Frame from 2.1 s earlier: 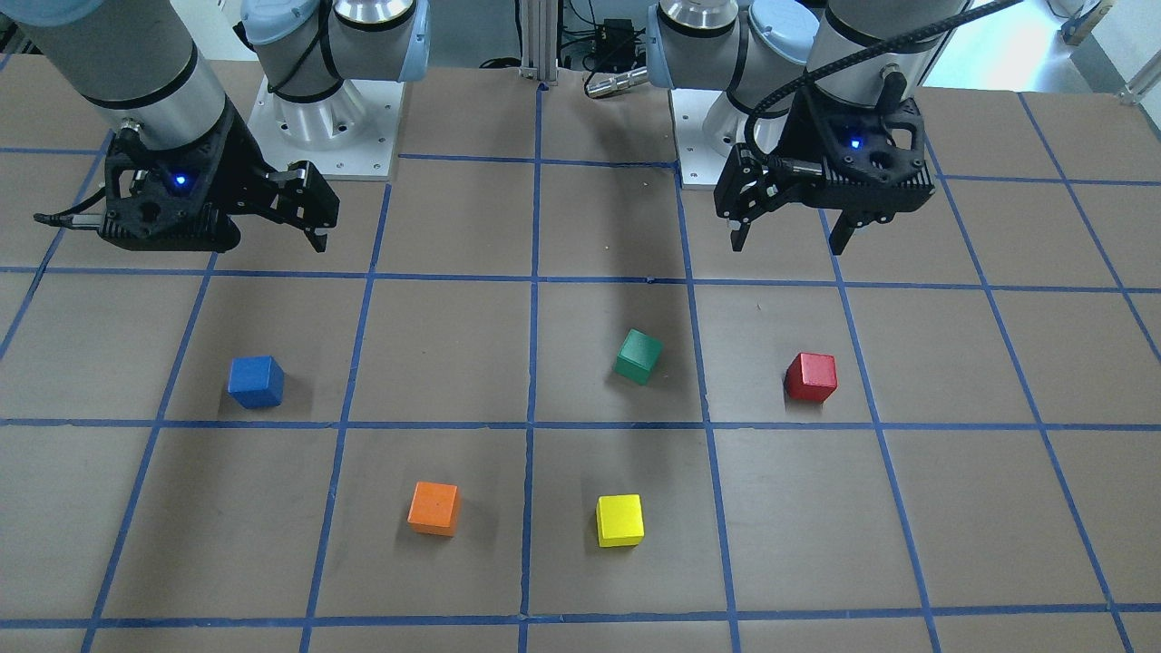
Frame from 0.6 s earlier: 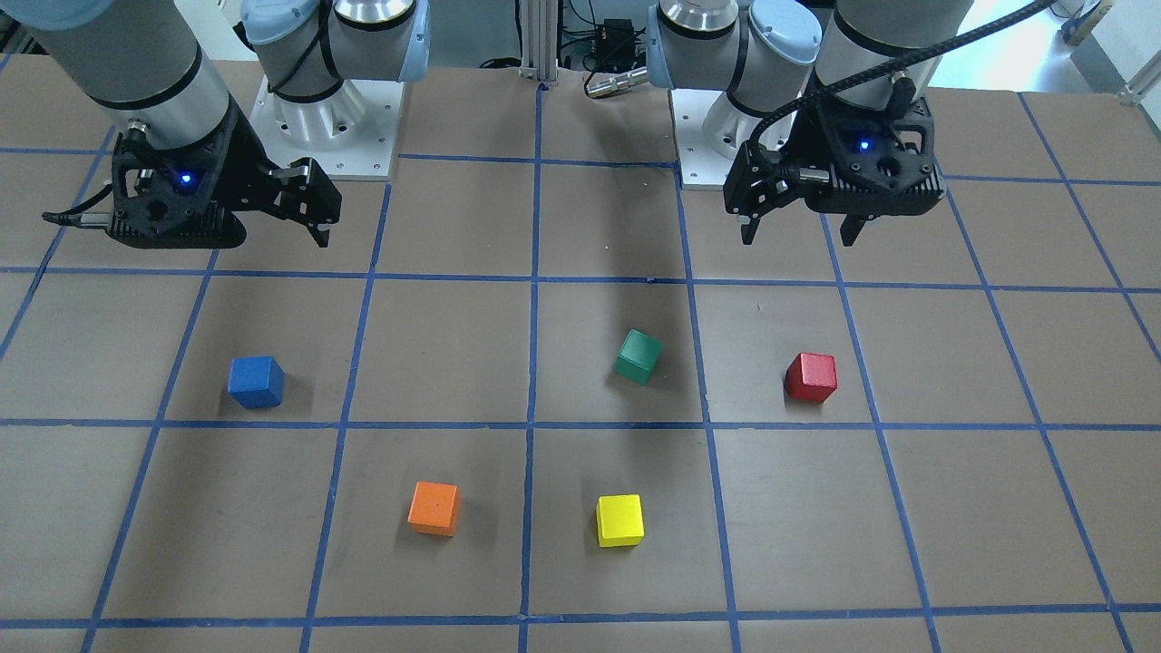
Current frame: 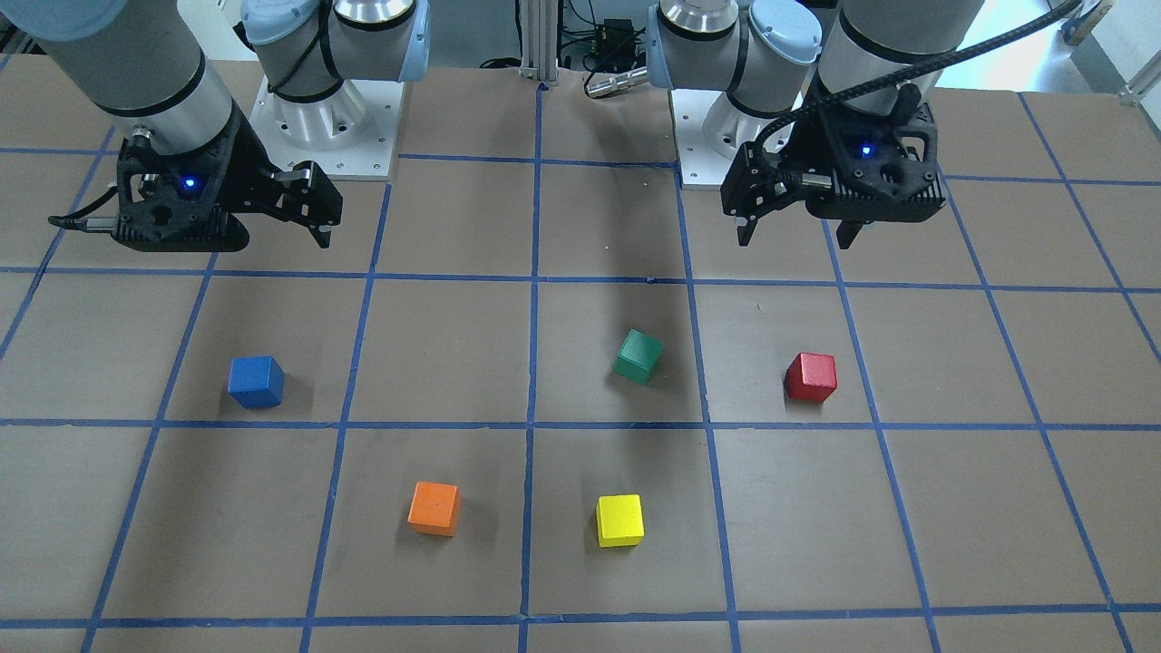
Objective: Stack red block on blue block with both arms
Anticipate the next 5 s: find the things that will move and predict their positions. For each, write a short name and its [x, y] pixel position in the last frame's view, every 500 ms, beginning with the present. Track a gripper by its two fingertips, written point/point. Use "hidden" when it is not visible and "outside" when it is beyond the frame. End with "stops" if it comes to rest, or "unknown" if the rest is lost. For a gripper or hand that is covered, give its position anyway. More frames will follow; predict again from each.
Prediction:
red block: [811, 377] [811, 377] [811, 377] [811, 377] [809, 379] [805, 382] [800, 386] [722, 379] [641, 379] [562, 381] [509, 386]
robot's left gripper: [837, 242]/[747, 240] [852, 252]/[765, 251] [886, 307]/[811, 304] [875, 356]/[811, 351] [851, 370]/[792, 364] [834, 382]/[787, 376] [822, 390]/[784, 386] [698, 373]/[656, 369] [553, 347]/[514, 348] [515, 357]/[478, 360] [532, 394]/[494, 397]

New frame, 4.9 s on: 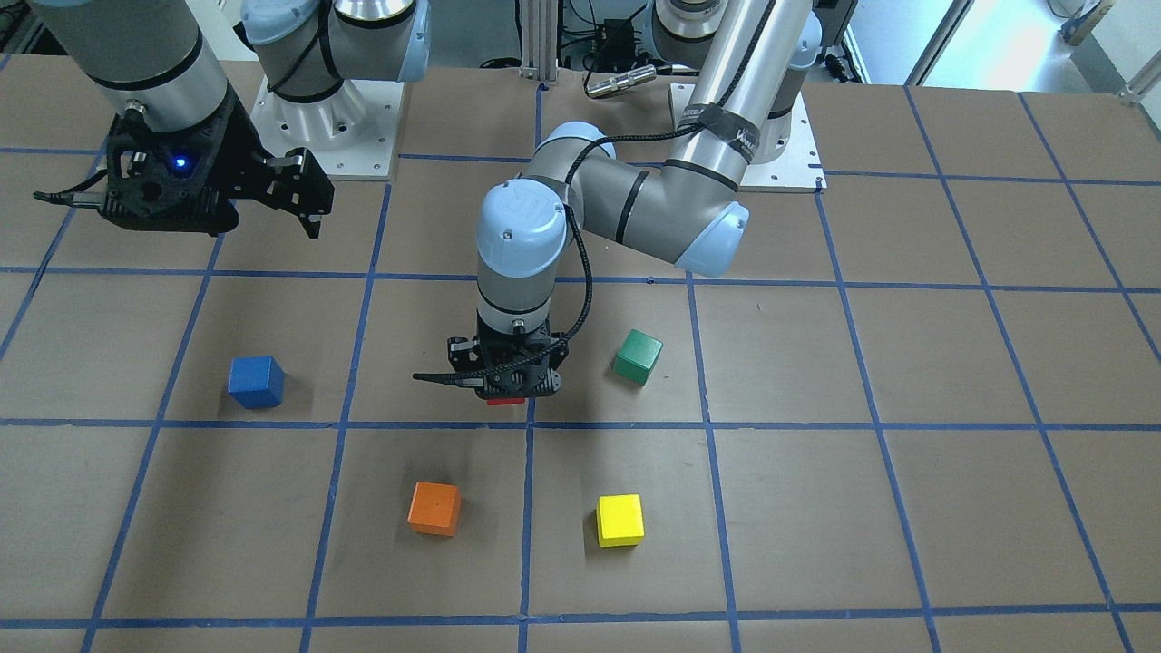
red block: [506, 383] [516, 395] [526, 408] [536, 420] stops
robot's left gripper: [525, 382]/[487, 385] [549, 414]/[512, 418] [565, 418]/[514, 425] [614, 403]/[543, 409] [760, 351]/[679, 344] [855, 258]/[766, 244] [870, 242]/[778, 229] [863, 236]/[773, 223] stops
robot's right gripper: [314, 231]/[224, 230] [313, 234]/[224, 231] [313, 235]/[224, 232] [315, 235]/[226, 233] [326, 259]/[237, 260] [409, 328]/[323, 340] [494, 386]/[418, 400] [543, 400]/[473, 412] [560, 404]/[493, 416] [573, 403]/[509, 417] [568, 406]/[512, 419]

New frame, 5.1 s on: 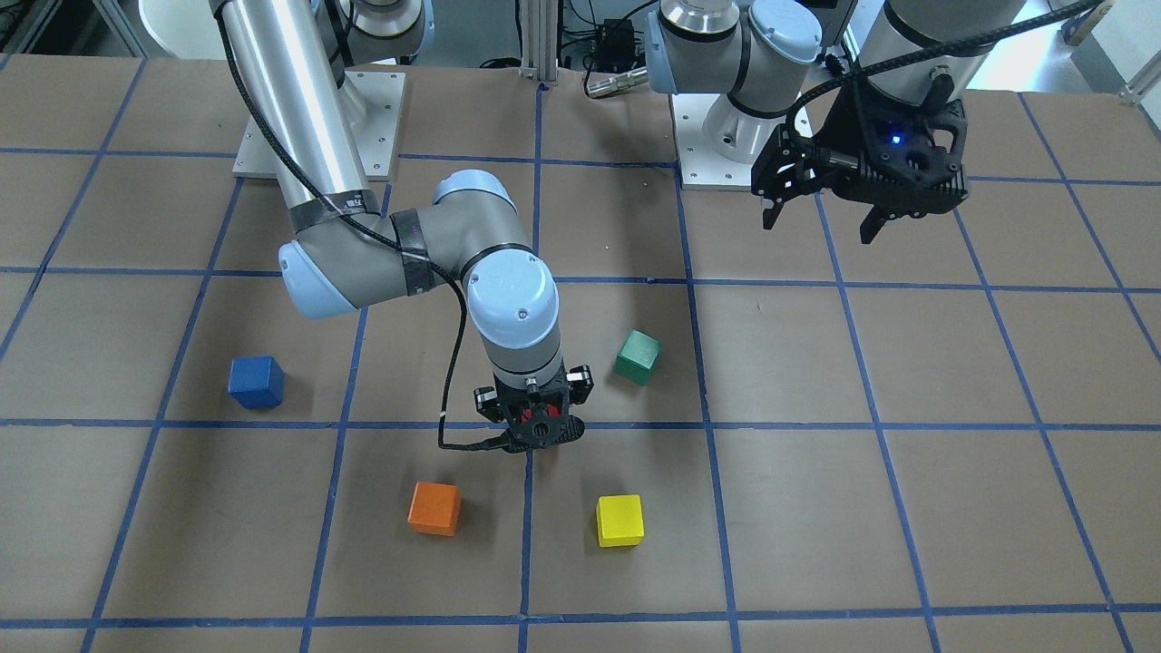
red block: [537, 421] [474, 399] [411, 377] [340, 369] [268, 365] [236, 363] stops
robot's right gripper: [562, 408]/[518, 418] [544, 398]/[504, 405] [402, 355]/[355, 355] [297, 324]/[249, 323] [263, 346]/[218, 350] [254, 357]/[211, 363] [256, 356]/[213, 363] [262, 355]/[220, 361] [264, 353]/[222, 360] [273, 348]/[202, 358] [255, 330]/[178, 336]

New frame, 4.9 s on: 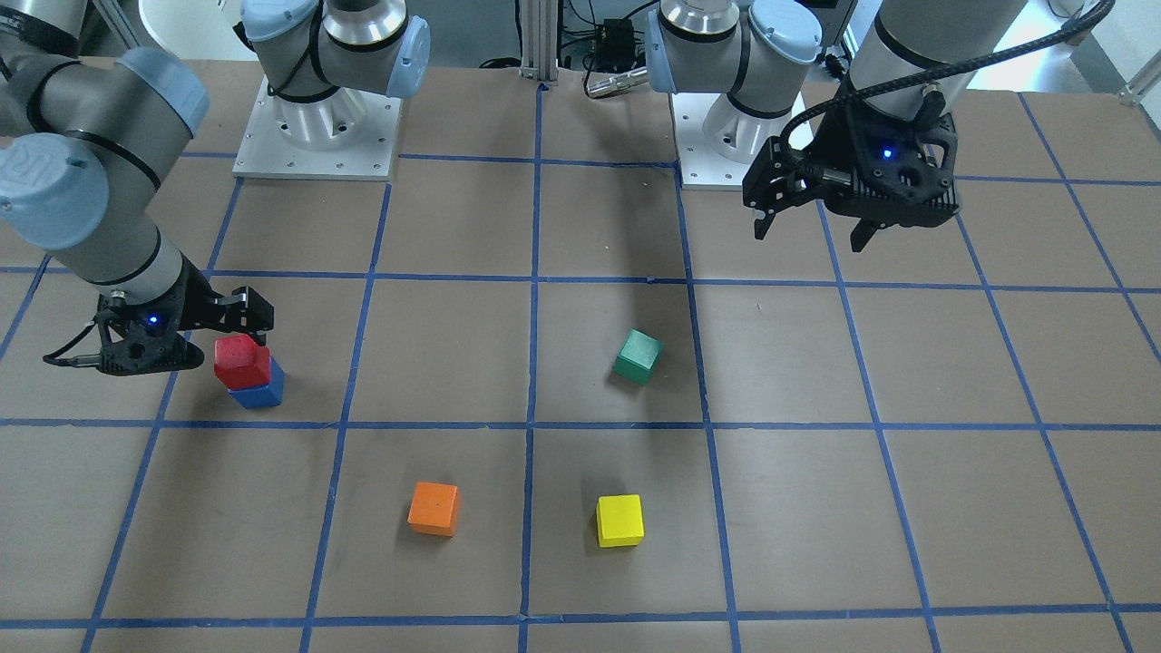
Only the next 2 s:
robot's right gripper: [262, 340]/[188, 348] [252, 293]/[168, 294] [330, 241]/[240, 241] [330, 230]/[239, 228] [289, 231]/[197, 226]

